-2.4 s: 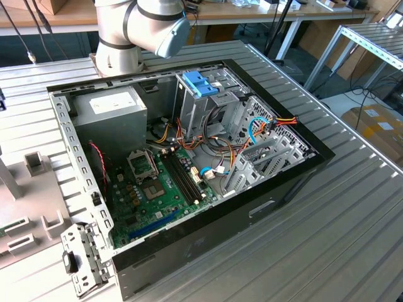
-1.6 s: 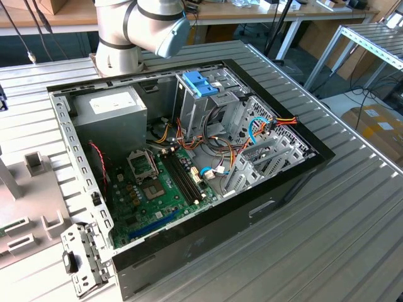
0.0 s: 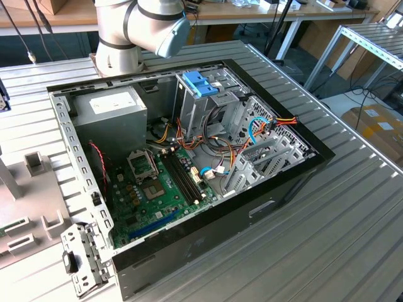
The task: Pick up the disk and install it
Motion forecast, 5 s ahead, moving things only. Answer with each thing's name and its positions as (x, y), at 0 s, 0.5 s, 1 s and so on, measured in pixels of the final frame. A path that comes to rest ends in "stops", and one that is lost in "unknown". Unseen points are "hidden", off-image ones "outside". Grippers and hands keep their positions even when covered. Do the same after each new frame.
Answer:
hard disk in blue caddy: (3, 98) (4, 97) (4, 96) (5, 95) (5, 95) (5, 94) (6, 93) (6, 92) stops

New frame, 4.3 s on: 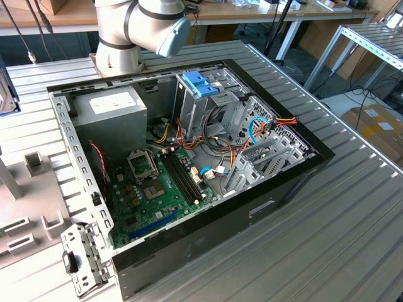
hard disk in blue caddy: (6, 91) (7, 90) (7, 89) (7, 88) (7, 87) (8, 85) (8, 84) (8, 83) (9, 81) stops

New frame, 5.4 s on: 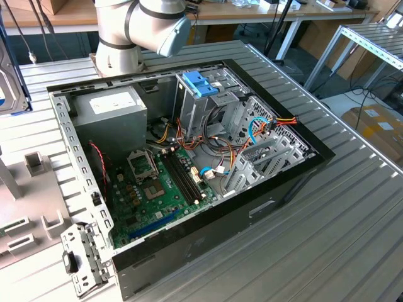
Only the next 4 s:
hard disk in blue caddy: (9, 78) (10, 77) (10, 75) (11, 74) (11, 72) (11, 71) (12, 70) (12, 68) (13, 67)

